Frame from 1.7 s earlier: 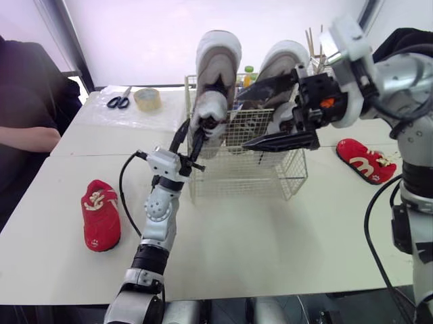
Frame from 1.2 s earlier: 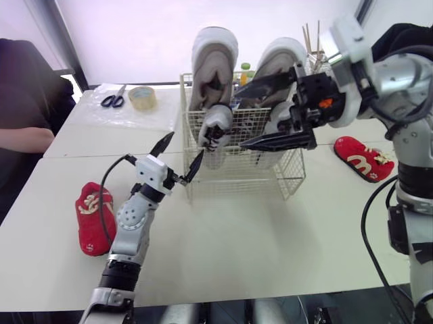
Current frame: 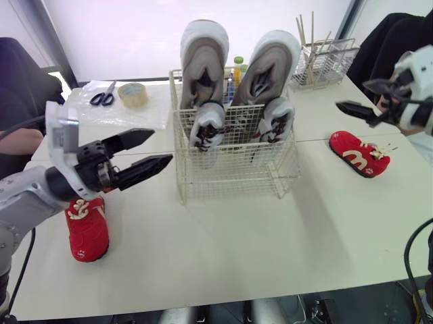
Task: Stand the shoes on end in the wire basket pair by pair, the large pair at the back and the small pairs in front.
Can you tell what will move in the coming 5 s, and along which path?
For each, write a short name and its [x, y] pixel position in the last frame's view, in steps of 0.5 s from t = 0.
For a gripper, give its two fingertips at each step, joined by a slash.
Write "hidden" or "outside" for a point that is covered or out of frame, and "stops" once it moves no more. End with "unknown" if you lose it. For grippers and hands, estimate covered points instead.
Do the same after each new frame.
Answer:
red shoe with cream laces: [359, 154] [357, 153] [356, 153] [354, 152] [353, 69] [287, 40] [228, 75] [216, 88] [212, 91] [213, 57] [220, 53]
left gripper: [155, 131]/[173, 156] [160, 133]/[179, 158] [165, 135]/[185, 161] [170, 136]/[191, 163] [162, 112]/[183, 136] [159, 86]/[173, 100] [165, 80]/[176, 89] [172, 83]/[182, 88] [168, 90]/[176, 94] [165, 69]/[171, 70] [172, 74]/[179, 75]
right gripper: [363, 84]/[336, 104] [363, 106]/[343, 124] [363, 128]/[350, 145] [363, 150]/[357, 165] [367, 79]/[360, 90] [326, 49]/[315, 66] [280, 71]/[273, 92] [267, 80]/[265, 100] [295, 38]/[291, 75] [280, 71]/[275, 77] [260, 69]/[254, 69]

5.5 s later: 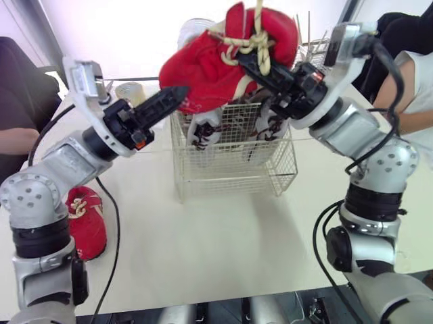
red shoe with cream laces: [229, 59] [284, 119] [280, 131] [276, 142] [273, 154] [273, 154] [273, 154] [273, 154] [274, 154] [277, 154] [279, 155]
red shoe with cream laces: [85, 225] [85, 225] [85, 225] [85, 225] [85, 225] [84, 225] [83, 225] [80, 226] [76, 156] [129, 111] [180, 101]
left gripper: [182, 87]/[189, 88] [158, 116]/[171, 128] [158, 118]/[173, 130] [158, 120]/[174, 133] [158, 122]/[175, 135] [129, 150]/[142, 157] [101, 178]/[108, 179] [76, 206]/[78, 202] [66, 150]/[69, 147] [113, 95]/[119, 94] [160, 78]/[169, 80]
right gripper: [244, 51]/[236, 55] [288, 106]/[288, 122] [289, 111]/[291, 134] [291, 116]/[295, 146] [292, 121]/[299, 158] [271, 115]/[285, 160] [249, 109]/[270, 162] [231, 105]/[258, 164] [232, 103]/[255, 160] [246, 100]/[259, 151] [256, 98]/[262, 145]

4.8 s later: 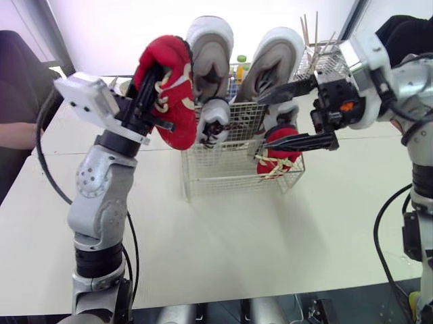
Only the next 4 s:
small white shoe with dark laces: [213, 130] [215, 130] [225, 131] [228, 130] [232, 130] [229, 130] [225, 130] [222, 130] [219, 131]
red shoe with cream laces: [169, 90] [196, 115] [216, 127] [225, 148] [228, 154] [217, 158] [218, 159] [222, 159] [226, 160]
left gripper: [150, 65]/[157, 65] [175, 93]/[186, 99] [198, 103]/[206, 117] [213, 126]/[220, 140] [199, 128]/[225, 153] [183, 127]/[209, 162] [167, 136]/[191, 169] [151, 149]/[173, 175] [134, 161]/[154, 180]
right gripper: [256, 99]/[262, 146] [255, 99]/[260, 146] [250, 103]/[256, 149] [249, 103]/[254, 149] [248, 102]/[253, 148] [249, 99]/[253, 146] [254, 99]/[257, 146] [261, 101]/[262, 145] [268, 102]/[268, 145]

